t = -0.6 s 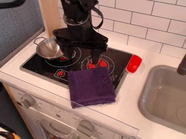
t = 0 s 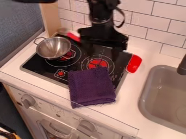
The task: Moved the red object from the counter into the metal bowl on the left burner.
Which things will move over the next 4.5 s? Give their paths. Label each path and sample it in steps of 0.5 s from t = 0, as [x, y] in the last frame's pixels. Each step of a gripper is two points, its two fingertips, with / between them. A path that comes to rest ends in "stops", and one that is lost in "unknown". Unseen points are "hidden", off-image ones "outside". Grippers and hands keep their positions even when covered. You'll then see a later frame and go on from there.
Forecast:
red and white toy sushi: [134, 64] [134, 64] [134, 64] [134, 64] [128, 57] [120, 48] [98, 40] [56, 39] [49, 45] [52, 49]
black robot gripper: [89, 56]/[115, 60] [104, 59]/[127, 64] [119, 62]/[140, 69] [126, 64]/[142, 70] [120, 57]/[135, 63] [112, 48]/[129, 53] [90, 41]/[107, 45] [48, 40]/[65, 43] [42, 47]/[57, 50] [42, 51]/[60, 54]

